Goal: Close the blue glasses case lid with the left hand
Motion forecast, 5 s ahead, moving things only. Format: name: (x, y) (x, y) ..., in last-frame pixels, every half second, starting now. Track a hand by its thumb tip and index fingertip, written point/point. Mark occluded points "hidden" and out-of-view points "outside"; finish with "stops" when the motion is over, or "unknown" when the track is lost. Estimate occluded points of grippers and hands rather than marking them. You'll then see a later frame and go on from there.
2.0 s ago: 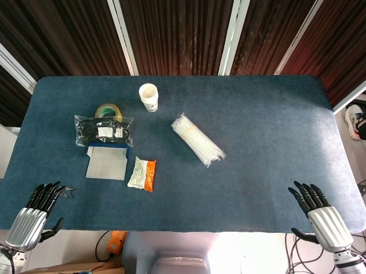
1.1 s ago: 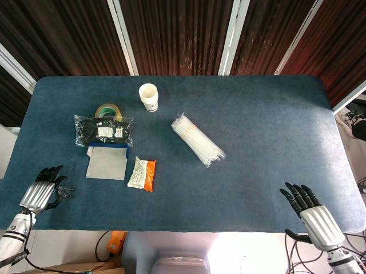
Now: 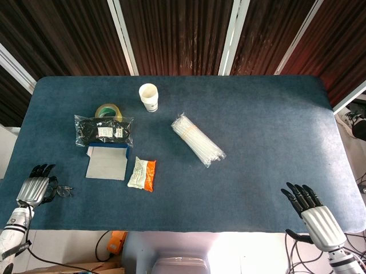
thin-framed eyeglasses: (58, 191) (63, 182) (95, 166) (109, 158) (105, 157) (104, 156) stops
left robot hand: (57, 186)/(57, 182) (63, 179)/(63, 174) (94, 162)/(94, 158) (110, 154)/(110, 149) (104, 153)/(105, 145) (103, 152)/(104, 143) (102, 150)/(102, 141) (103, 152)/(102, 137) (104, 165)/(104, 145) (92, 180)/(96, 159) (87, 181)/(92, 162)
right robot hand: (286, 230)/(281, 189) (285, 231)/(280, 190) (287, 229)/(282, 188) (290, 227)/(287, 185) (290, 225)/(288, 184) (291, 225)/(288, 183) (292, 226)/(289, 184) (291, 227)/(289, 185) (289, 229)/(284, 187) (285, 232)/(279, 191) (284, 233)/(278, 192)

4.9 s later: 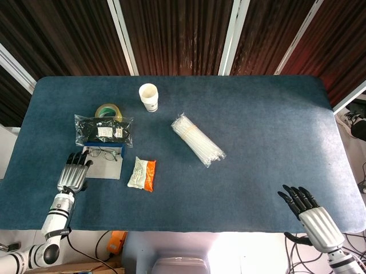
thin-framed eyeglasses: (103, 154) (103, 154) (103, 154) (103, 154) (107, 152) (109, 149) (110, 148) (109, 153) (102, 164) stops
blue glasses case with grey lining: (103, 161) (103, 161) (103, 161) (103, 161) (107, 158) (110, 154) (111, 151) (108, 154) (102, 165) stops
left robot hand: (87, 181)/(92, 162) (89, 180)/(93, 163) (90, 178)/(94, 164) (90, 177)/(94, 165) (95, 176)/(98, 164) (97, 174)/(99, 163) (99, 167)/(99, 158) (99, 166)/(99, 162) (90, 175)/(90, 171) (91, 174)/(90, 168) (93, 169)/(92, 163)

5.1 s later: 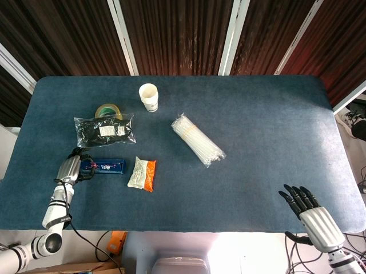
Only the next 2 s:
left robot hand: (94, 168)/(93, 162) (95, 164)/(93, 155) (95, 162)/(90, 145) (95, 161)/(93, 145) (95, 173)/(92, 144)

